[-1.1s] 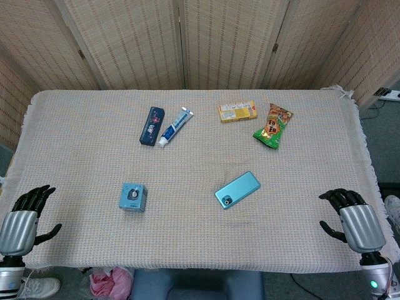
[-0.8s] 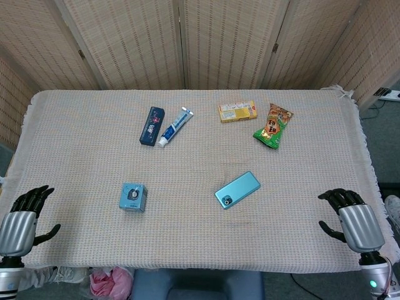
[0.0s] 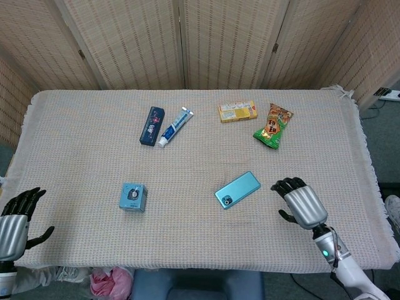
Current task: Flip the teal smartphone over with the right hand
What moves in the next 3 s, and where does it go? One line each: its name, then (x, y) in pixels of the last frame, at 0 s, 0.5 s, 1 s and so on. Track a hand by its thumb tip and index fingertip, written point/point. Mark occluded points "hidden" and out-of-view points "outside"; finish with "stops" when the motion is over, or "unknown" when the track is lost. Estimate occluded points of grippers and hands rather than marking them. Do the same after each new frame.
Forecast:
teal smartphone: (238, 190) (238, 190) (238, 190) (238, 190) (237, 189) (237, 185) (237, 179)
left robot hand: (53, 227)/(46, 191) (48, 229)/(39, 193) (45, 230)/(36, 194) (43, 231)/(34, 194) stops
right robot hand: (279, 211)/(271, 189) (256, 204)/(245, 181) (246, 201)/(234, 179) (243, 199)/(231, 178) (242, 198)/(229, 179) (241, 188)/(232, 177) (242, 174)/(233, 163)

